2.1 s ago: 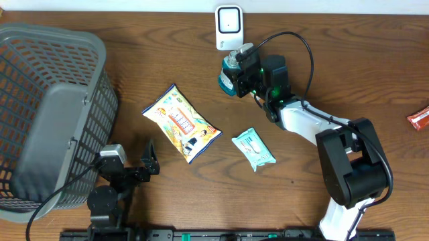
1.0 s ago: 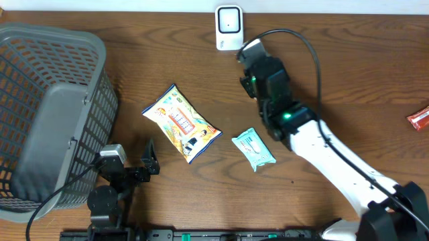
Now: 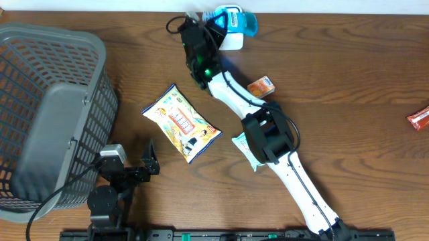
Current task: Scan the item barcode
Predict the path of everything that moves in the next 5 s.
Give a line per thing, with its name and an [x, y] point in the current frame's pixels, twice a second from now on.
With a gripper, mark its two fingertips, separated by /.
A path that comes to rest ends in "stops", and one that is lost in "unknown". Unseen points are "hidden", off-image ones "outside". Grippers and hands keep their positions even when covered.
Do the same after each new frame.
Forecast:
blue mouthwash bottle: [232, 22] [248, 18] [273, 17] hidden hidden hidden hidden hidden hidden hidden hidden
small orange packet: [261, 88] [261, 88] [261, 88] [261, 88] [261, 88] [261, 88] hidden [261, 88] [261, 88] [261, 88] [245, 89]
robot's right gripper: [223, 19]/[226, 14] [229, 21]/[230, 16] [320, 5]/outside [383, 64]/[392, 62] [411, 93]/outside [327, 41]/[365, 36] [243, 103]/[267, 90] [250, 91]/[267, 103] [259, 81]/[270, 92] [264, 85]/[269, 91] [256, 88]/[256, 88]

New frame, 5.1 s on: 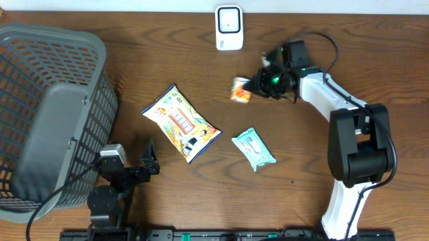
small orange packet: [241, 90] [211, 116] [219, 164] [223, 172] [229, 165] [234, 134] [235, 99] hidden hidden hidden hidden
robot's right gripper: [242, 87]/[242, 87] [211, 113]/[211, 113] [219, 160]/[219, 160] [222, 167]/[222, 167] [228, 158]/[228, 158] [236, 141]/[236, 141] [231, 63]/[231, 63] [237, 15]/[237, 15] [241, 12]/[241, 12] [320, 24]/[320, 24] [427, 79]/[428, 79]

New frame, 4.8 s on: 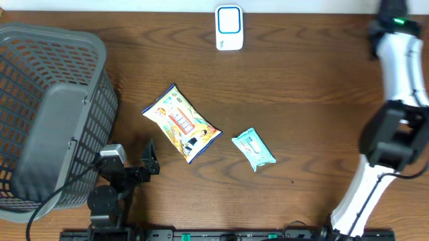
teal wipes pack: [253, 149] [253, 149] [253, 149] [253, 149] [253, 149] hidden hidden hidden [251, 148] [247, 149] [224, 161]
robot's right gripper: [409, 53]/[409, 53] [423, 88]/outside [361, 30]/[392, 51] [280, 58]/[313, 72] [270, 80]/[309, 87] [241, 123]/[276, 122] [224, 148]/[252, 132] [224, 140]/[250, 123] [233, 144]/[249, 130] [248, 146]/[248, 146] [214, 162]/[214, 162]

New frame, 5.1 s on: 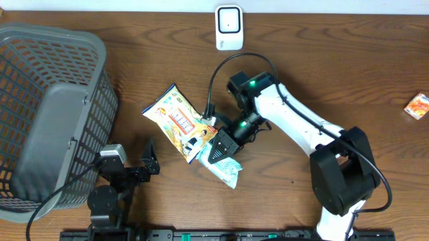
teal wipes pack: [219, 163] [208, 159] [211, 161] [220, 159] [234, 150] [228, 95] hidden hidden hidden hidden [391, 88]
robot's right gripper: [210, 161]/[210, 161] [199, 152]/[199, 152] [200, 152]/[200, 152] [208, 154]/[208, 154] [222, 154]/[222, 154] [221, 82]/[221, 82] [219, 24]/[219, 24] [215, 2]/[215, 2] [221, 17]/[221, 17] [367, 44]/[367, 44] [386, 83]/[418, 94]

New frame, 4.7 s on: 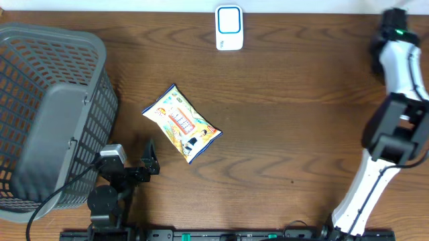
yellow snack bag: [182, 123] [182, 123] [182, 123] [182, 123] [182, 123] [182, 123] [180, 120] [198, 114] [209, 115] [226, 118] [233, 139]
robot's right gripper: [406, 73]/[406, 73] [366, 80]/[393, 98] [303, 61]/[330, 78] [248, 84]/[277, 94] [212, 102]/[240, 98] [167, 133]/[188, 114] [183, 120]/[183, 120] [196, 118]/[196, 118] [206, 117]/[206, 117] [233, 109]/[233, 109] [243, 108]/[245, 109]

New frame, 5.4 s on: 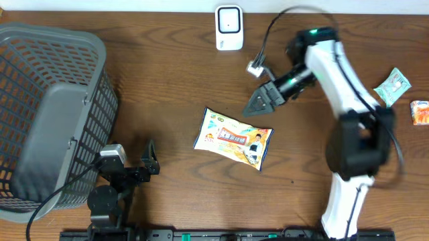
yellow snack bag: [233, 139] [233, 139] [233, 139] [233, 134] [223, 145] [214, 132] [208, 147] [206, 148] [204, 149] [207, 148] [220, 144]
robot's right gripper: [245, 113]/[253, 105] [223, 142]/[242, 111] [225, 157]/[240, 132] [230, 143]/[231, 140] [219, 145]/[219, 145] [212, 130]/[212, 130] [207, 149]/[207, 149] [201, 151]/[201, 151] [201, 151]/[201, 151] [203, 152]/[203, 152] [215, 148]/[215, 148]

